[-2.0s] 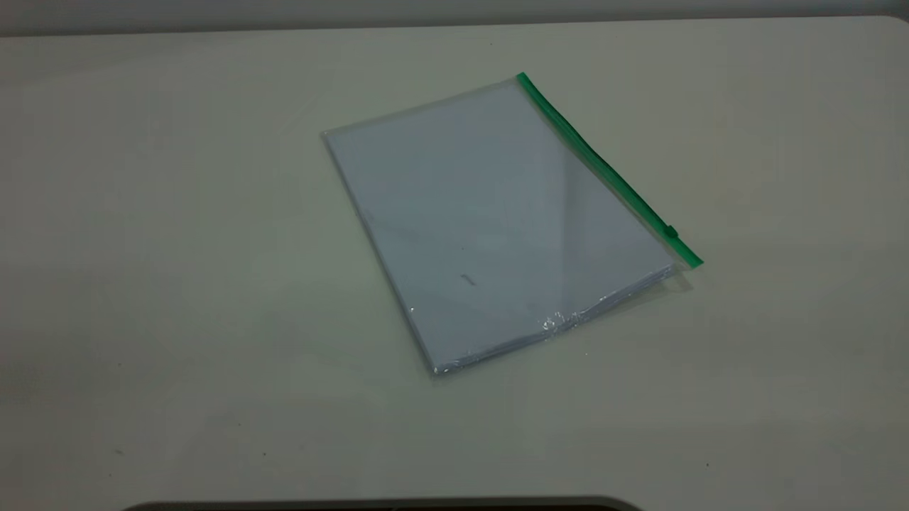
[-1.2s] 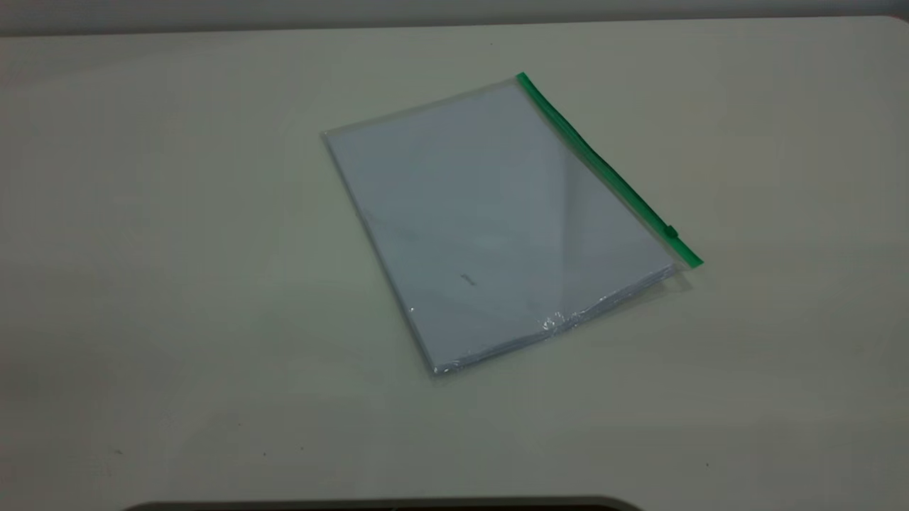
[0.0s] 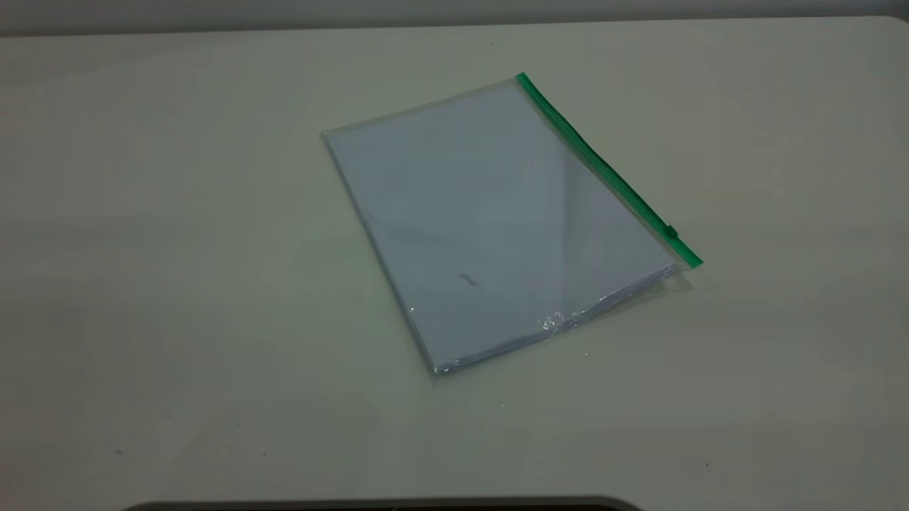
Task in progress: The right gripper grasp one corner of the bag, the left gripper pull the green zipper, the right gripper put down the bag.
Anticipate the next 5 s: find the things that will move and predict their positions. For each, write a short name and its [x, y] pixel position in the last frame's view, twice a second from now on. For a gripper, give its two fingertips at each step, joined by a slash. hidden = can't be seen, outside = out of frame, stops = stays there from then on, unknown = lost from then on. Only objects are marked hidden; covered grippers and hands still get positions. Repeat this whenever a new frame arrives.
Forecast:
clear document bag with green zipper: [497, 219] [497, 219] [497, 219] [497, 219] [497, 219] [497, 219] [497, 219] [497, 219] [497, 219] [489, 193] [500, 148]
robot's left gripper: outside outside outside outside outside/[320, 12] outside/[320, 12] outside/[321, 10] outside/[322, 8] outside/[325, 4] outside outside
robot's right gripper: outside outside outside [754, 144]/[804, 150] [681, 208]/[723, 218] [685, 226]/[716, 252] [668, 265]/[697, 290] [646, 256]/[672, 281] [639, 265]/[654, 280] [634, 203]/[636, 204] [622, 100]/[624, 100]

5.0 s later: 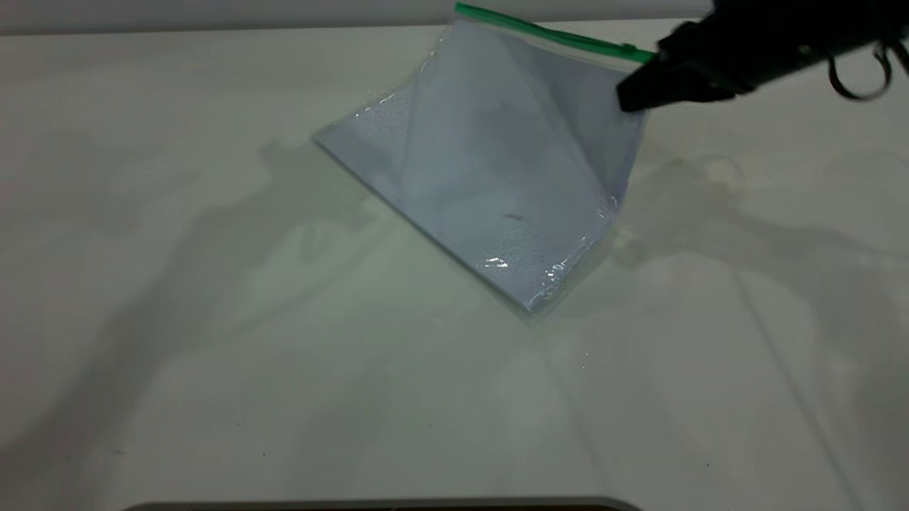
clear document bag with green zipper: [500, 148] [481, 159] [480, 159] [458, 160] [440, 167] [421, 173] [420, 169] [429, 169] [440, 163] [453, 158] [474, 162]
robot's left gripper: outside outside/[426, 1] outside/[502, 58] [525, 2]/[519, 63] [529, 14]/[519, 74] [526, 42]/[521, 73] [519, 45]/[518, 50] [492, 44]/[491, 49] [417, 26]/[417, 30] [336, 10]/[336, 13] [304, 16]/[304, 20]
robot's right gripper: [622, 100]/[624, 100] [579, 105]/[582, 104] [580, 105]/[582, 104] [565, 104]/[567, 103] [539, 101]/[540, 99] [532, 102]/[533, 100] [530, 92]/[532, 90] [540, 80]/[541, 79] [558, 68]/[560, 67] [621, 55]/[624, 55] [640, 62]/[643, 61]

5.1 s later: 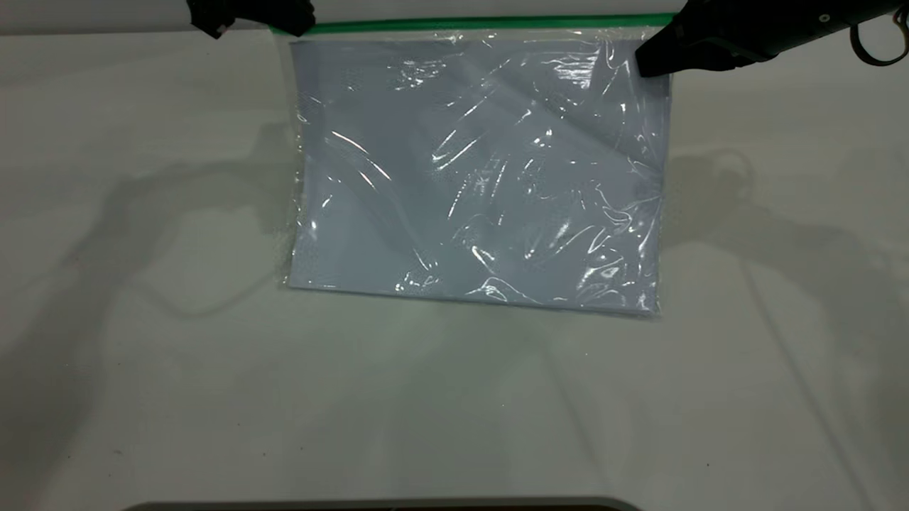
clear document bag with green zipper: [479, 163] [491, 169] [524, 214] stops
robot's left gripper: [300, 22]/[301, 25] [295, 26]/[296, 32] [281, 7]/[293, 37] outside outside outside outside outside outside outside outside
robot's right gripper: [644, 62]/[646, 62] [650, 62]/[655, 61] [663, 63]/[710, 60] outside outside outside outside outside outside outside outside

